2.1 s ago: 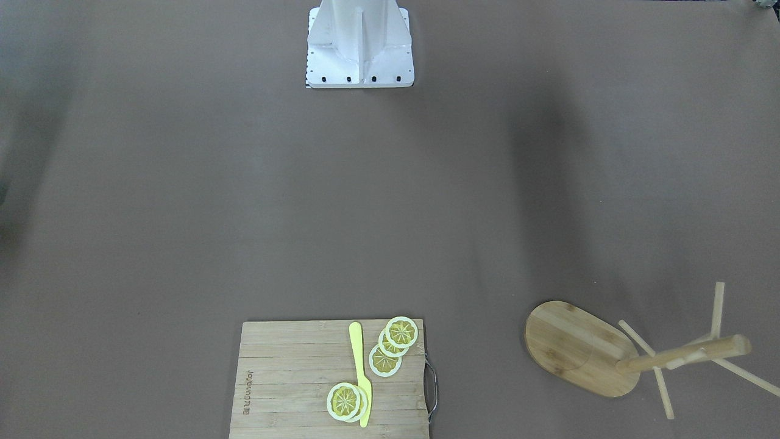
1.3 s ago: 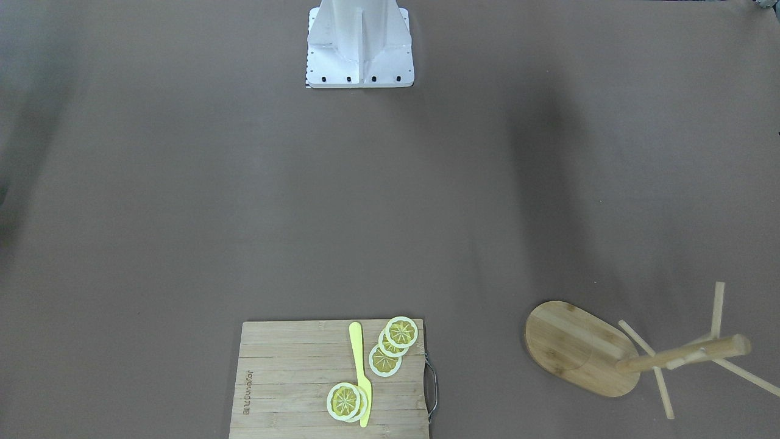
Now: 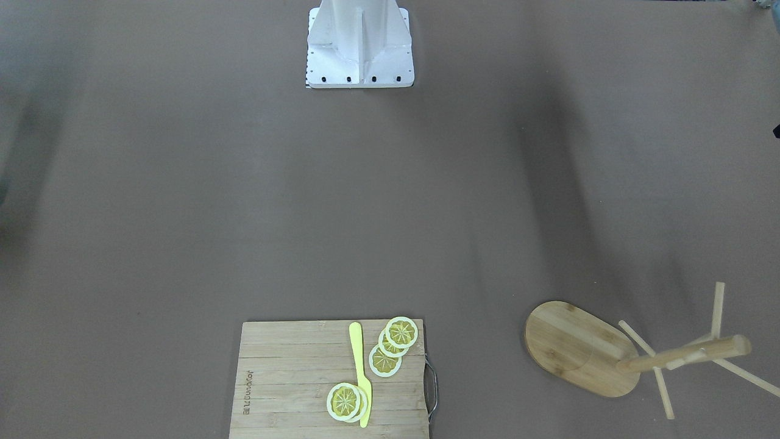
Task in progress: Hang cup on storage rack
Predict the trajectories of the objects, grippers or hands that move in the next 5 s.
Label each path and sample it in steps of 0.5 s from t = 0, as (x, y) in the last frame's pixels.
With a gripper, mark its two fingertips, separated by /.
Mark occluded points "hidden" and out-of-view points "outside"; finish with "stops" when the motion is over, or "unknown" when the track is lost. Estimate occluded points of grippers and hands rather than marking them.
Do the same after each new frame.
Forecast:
blue mug with yellow interior: hidden hidden hidden hidden hidden hidden (116, 203) (263, 176) (331, 162) (349, 158) (357, 156)
robot's right gripper: outside outside outside outside outside outside (83, 209)/(80, 210) (250, 180)/(247, 181) (326, 160)/(323, 160) (349, 155)/(347, 156) (346, 155)/(344, 156)

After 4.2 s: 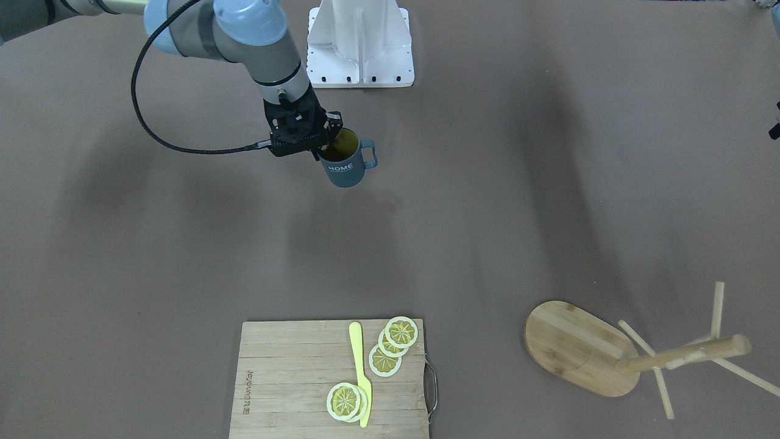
blue mug with yellow interior: (345, 159) (352, 157) (360, 155) stops
robot's left gripper: outside/(772, 136) outside/(772, 136) outside/(767, 135) (775, 152)/(735, 127) (700, 158)/(665, 120) (579, 158)/(555, 113) (471, 143)/(455, 101) (424, 134)/(408, 97) (406, 149)/(391, 115) (403, 152)/(389, 120) (397, 151)/(384, 122)
robot's right gripper: (341, 159)/(339, 159) (349, 154)/(347, 155) (350, 153)/(341, 157) (346, 139)/(310, 155) (257, 152)/(208, 172) (185, 170)/(132, 190) (147, 183)/(89, 203) (128, 191)/(69, 212) (122, 195)/(62, 215) (117, 199)/(57, 218) (114, 199)/(54, 218)

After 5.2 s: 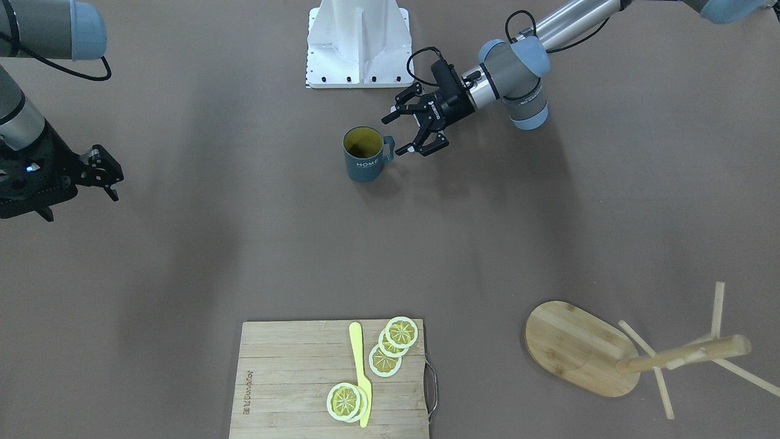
blue mug with yellow interior: (366, 154) (366, 154) (366, 154) (365, 151) (374, 157) (402, 179) (430, 202) (479, 229) (534, 266) (591, 317) (640, 358)
robot's left gripper: (396, 151)/(384, 122) (396, 152)/(384, 127) (392, 149)/(383, 128) (388, 140)/(384, 132) (396, 146)/(392, 137) (433, 175)/(428, 166) (456, 181)/(452, 172) (493, 196)/(493, 189) (566, 235)/(570, 232) (617, 280)/(627, 282) (657, 321)/(672, 325)
robot's right gripper: (114, 199)/(54, 217) (114, 199)/(54, 217) (114, 198)/(55, 216) (114, 198)/(54, 216) (114, 197)/(54, 216) (113, 196)/(53, 214) (107, 191)/(47, 209) (103, 191)/(42, 208) (83, 188)/(21, 205) stops

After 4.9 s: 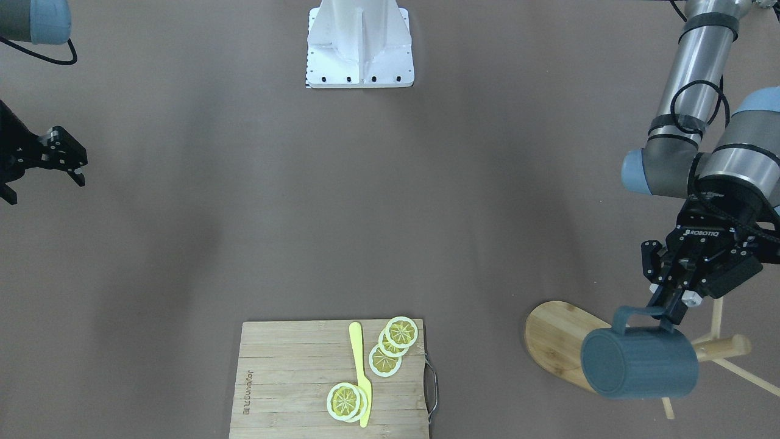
blue mug with yellow interior: (639, 359) (646, 357) (654, 355) (661, 353) (662, 357) (663, 362) stops
robot's left gripper: (651, 316)/(665, 320) (665, 326)/(681, 331) (670, 319)/(685, 324) (674, 312)/(689, 316) (676, 309)/(691, 313) (674, 307)/(691, 312) (653, 286)/(718, 303) (655, 241)/(706, 241) (711, 246)/(715, 223) outside outside
robot's right gripper: (81, 184)/(18, 200) (80, 182)/(17, 198) (79, 181)/(16, 196) (80, 179)/(17, 195) (80, 175)/(17, 191) (80, 174)/(17, 190) (80, 174)/(17, 190) (62, 176)/outside (17, 177)/outside outside outside

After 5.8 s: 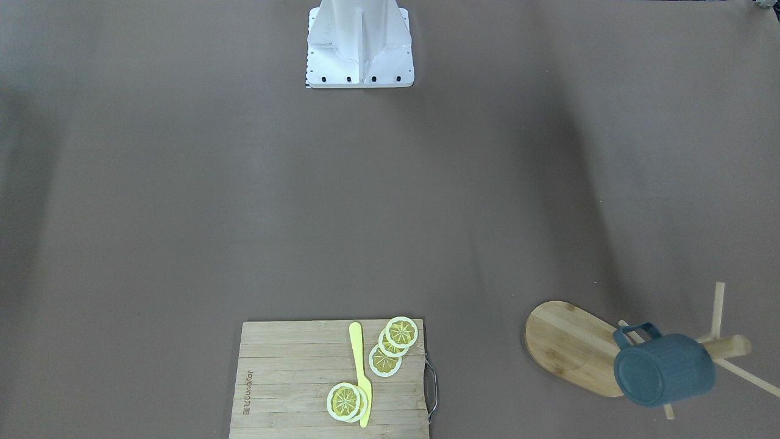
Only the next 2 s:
robot's left gripper: outside outside outside outside outside/(779, 128)

